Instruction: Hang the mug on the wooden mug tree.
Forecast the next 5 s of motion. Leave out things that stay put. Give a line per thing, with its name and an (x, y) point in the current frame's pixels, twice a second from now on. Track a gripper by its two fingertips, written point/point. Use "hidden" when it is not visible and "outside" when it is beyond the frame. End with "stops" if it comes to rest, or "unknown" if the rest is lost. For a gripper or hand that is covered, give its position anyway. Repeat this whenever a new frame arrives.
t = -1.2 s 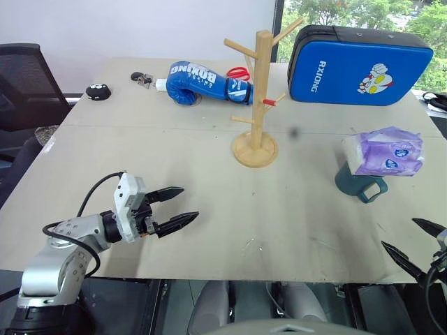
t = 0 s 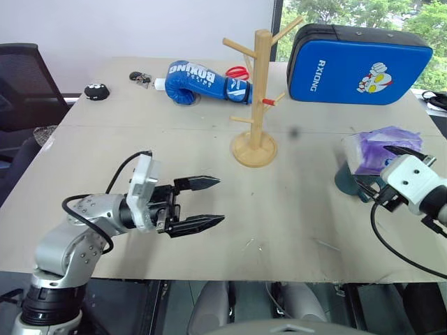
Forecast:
purple tissue pack: (383, 152) (383, 147) (379, 136) hidden hidden hidden (428, 181) stops
teal mug with yellow interior: (362, 174) (362, 174) (362, 174) (362, 174) (361, 173) (360, 172) (360, 171) (361, 175) (353, 172) (321, 149) (285, 126)
left gripper: (221, 181)/(225, 217) (216, 182)/(222, 218) (217, 180)/(224, 216) (230, 165)/(235, 204) (232, 169)/(236, 208) (234, 172)/(238, 212) (235, 176)/(238, 216) (233, 177)/(237, 215) (214, 169)/(222, 205) (176, 164)/(189, 197) (154, 173)/(167, 206)
right gripper: (354, 178)/(383, 147) (348, 168)/(370, 142) (351, 155)/(365, 147) outside outside outside (360, 192)/(386, 187) (369, 192)/(385, 187) (368, 179)/(375, 174) (341, 148)/(345, 142) (301, 117)/(305, 110)

